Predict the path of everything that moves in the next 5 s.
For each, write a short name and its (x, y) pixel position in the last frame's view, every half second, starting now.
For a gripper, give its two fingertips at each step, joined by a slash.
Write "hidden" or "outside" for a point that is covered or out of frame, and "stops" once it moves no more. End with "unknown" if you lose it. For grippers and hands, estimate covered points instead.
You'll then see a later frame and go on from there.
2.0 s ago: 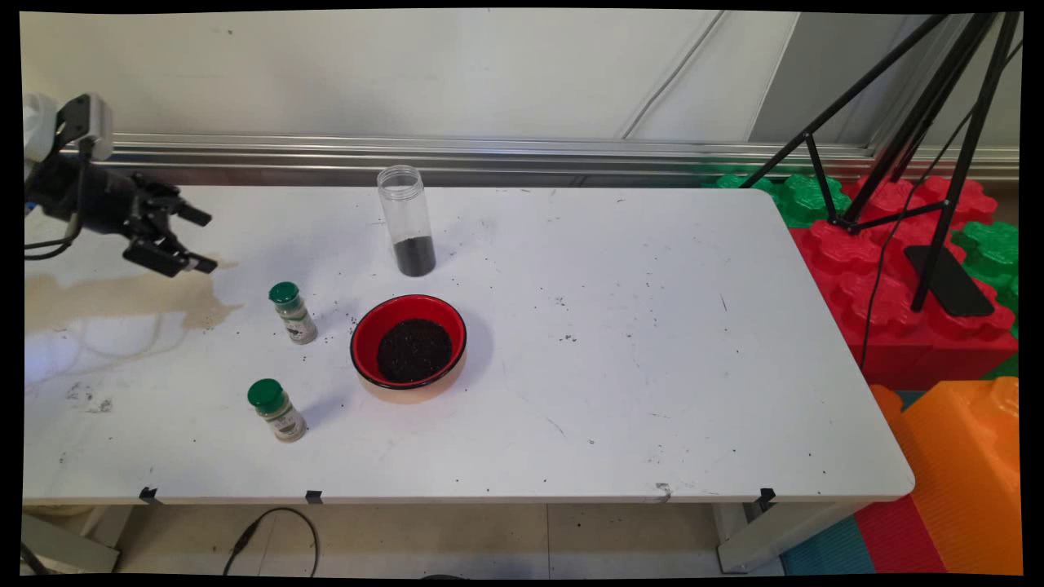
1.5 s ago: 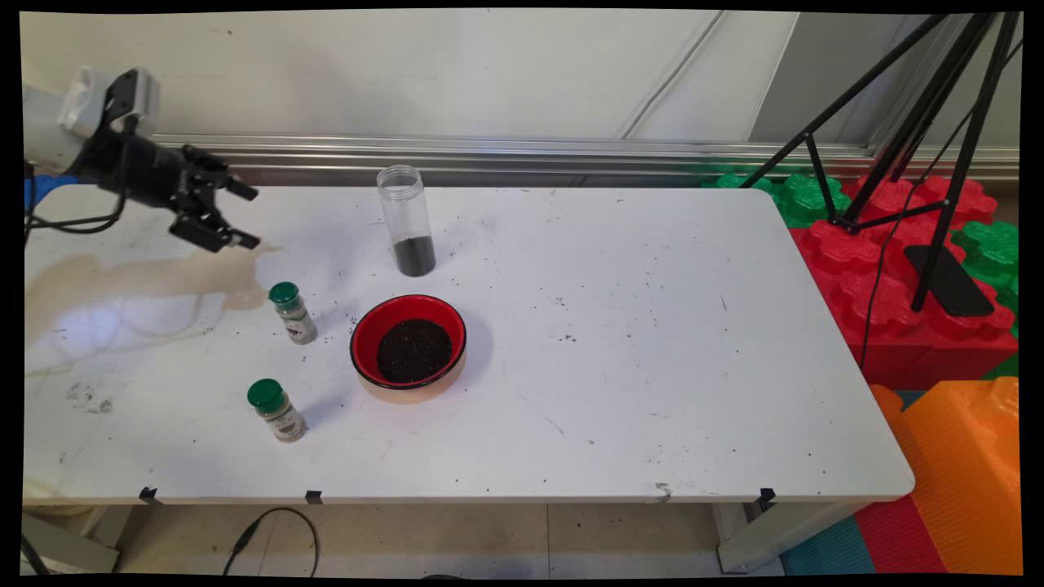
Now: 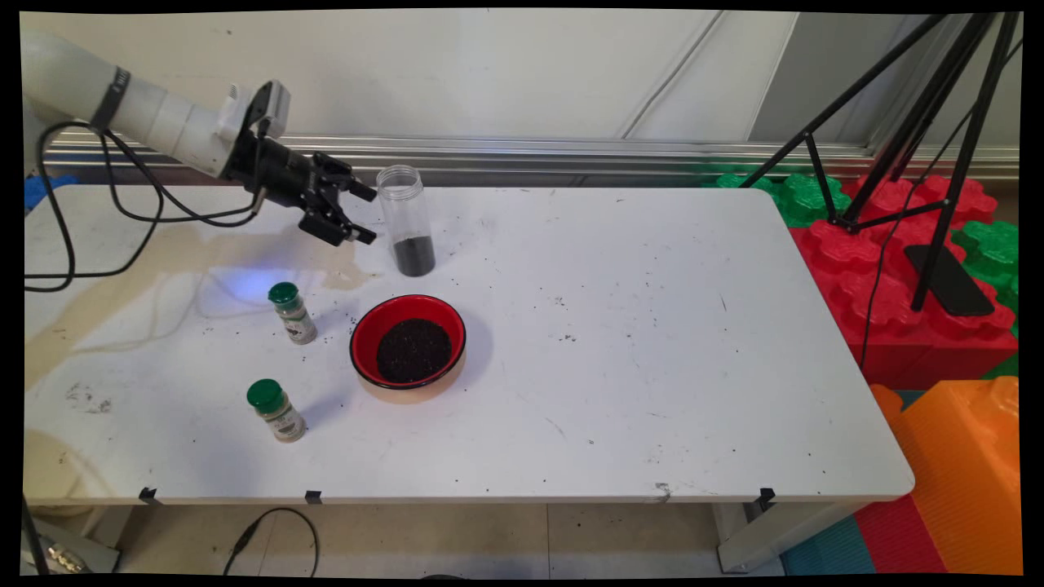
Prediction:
clear plastic bottle: (406, 220) (406, 220) (406, 220) (406, 220) (406, 220) (407, 220) (408, 216) (409, 206) (408, 194) stops
robot gripper: (374, 238)/(375, 196) (388, 245)/(388, 204) (402, 251)/(401, 210) (409, 249)/(408, 210) (414, 245)/(412, 207) (419, 238)/(417, 204) (423, 229)/(421, 203) (424, 220)/(420, 192) (423, 213)/(418, 181) (421, 212)/(415, 173) (421, 221)/(419, 177)

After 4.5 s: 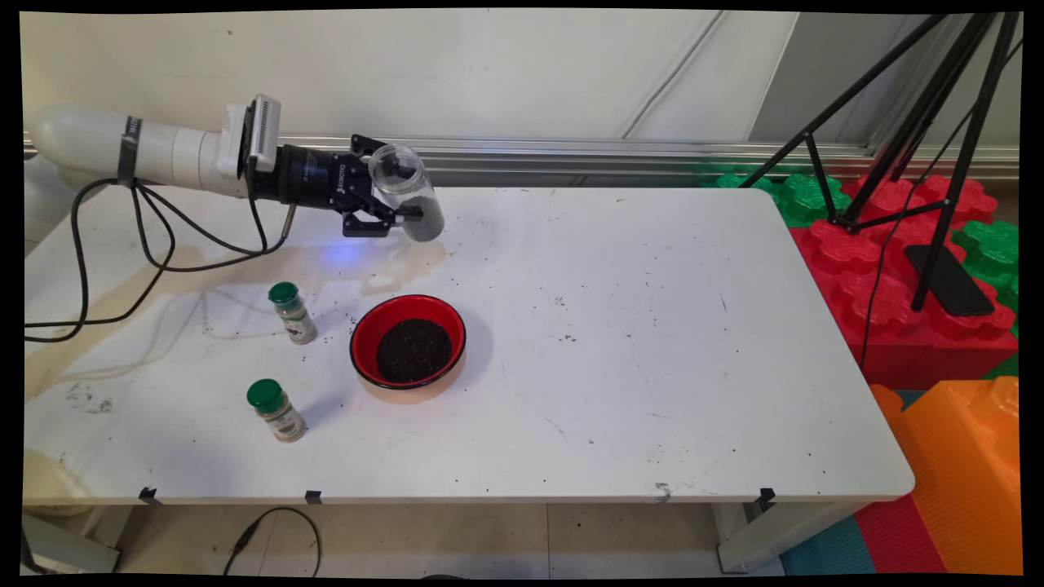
clear plastic bottle: (406, 192) (406, 199) (408, 207) (411, 215) (411, 221) (412, 222) stops
robot gripper: (421, 212)/(414, 173) (421, 221)/(419, 177) (422, 226)/(424, 185) (422, 231)/(430, 193) (421, 240)/(433, 204) (420, 241)/(433, 210) (418, 237)/(431, 212) (415, 233)/(428, 212) (414, 229)/(427, 212) (417, 227)/(430, 215) (422, 227)/(434, 220)

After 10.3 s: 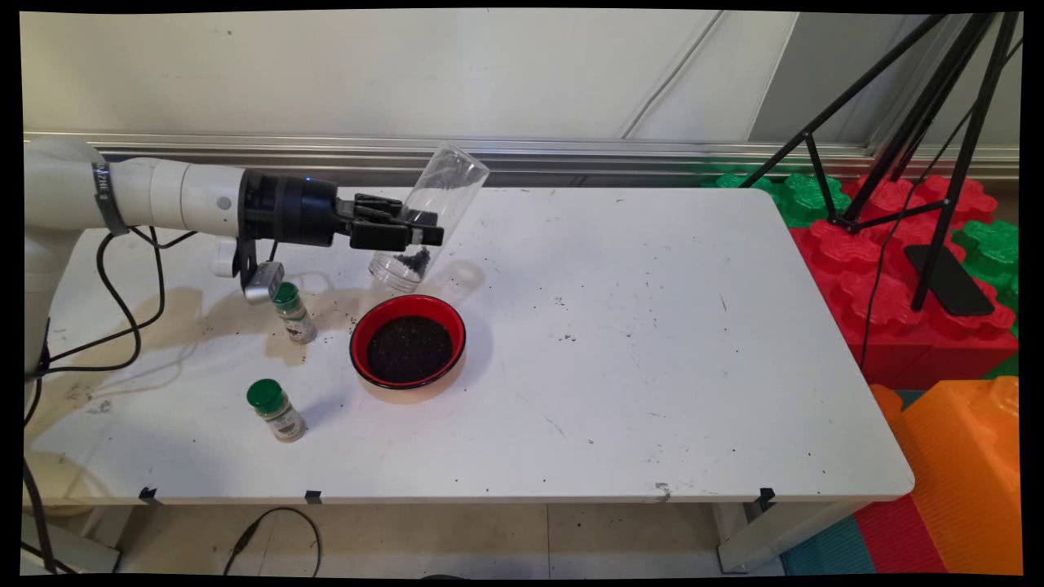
clear plastic bottle: (429, 220) (426, 214) (420, 206) (416, 205) (414, 210) (412, 209) (408, 208) (403, 196) (401, 172) (399, 159) (398, 153)
robot gripper: (437, 218)/(444, 236) (434, 214)/(439, 234) (428, 208)/(431, 230) (425, 208)/(427, 230) (424, 212)/(425, 234) (422, 210)/(422, 233) (418, 210)/(419, 230) (415, 199)/(418, 212) (412, 174)/(418, 182) (409, 166)/(418, 159) (408, 166)/(420, 142)

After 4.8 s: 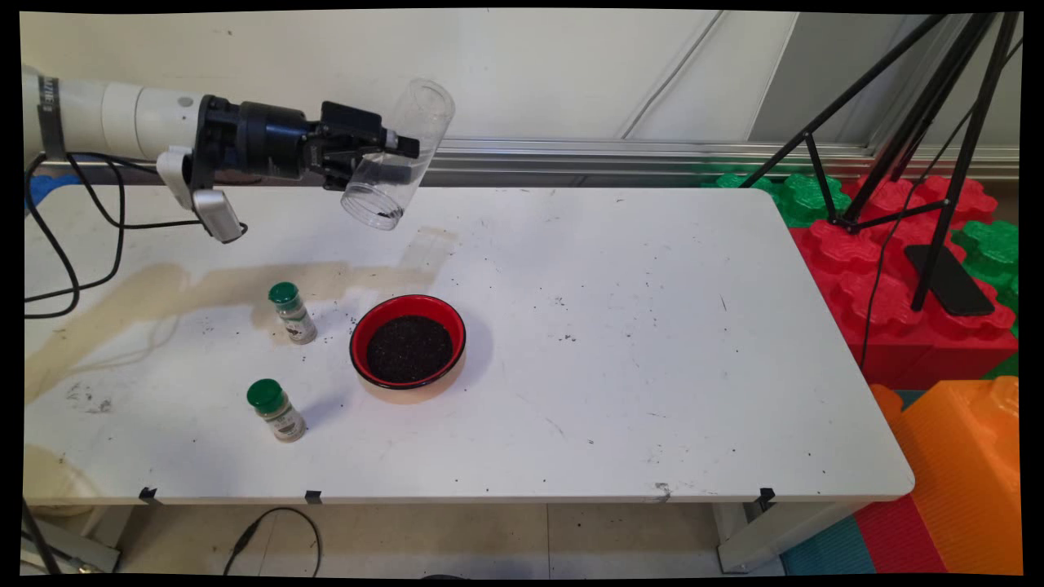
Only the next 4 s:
clear plastic bottle: (398, 155) (398, 150) (395, 145) (396, 145) (396, 145) (394, 162) (390, 180) (385, 198) (382, 212)
robot gripper: (408, 166)/(419, 148) (408, 165)/(421, 133) (408, 163)/(421, 122) (410, 168)/(417, 128) (413, 173)/(413, 134) (409, 183)/(409, 150) (403, 196)/(403, 167) (398, 211)/(397, 185) (397, 223)/(395, 199)

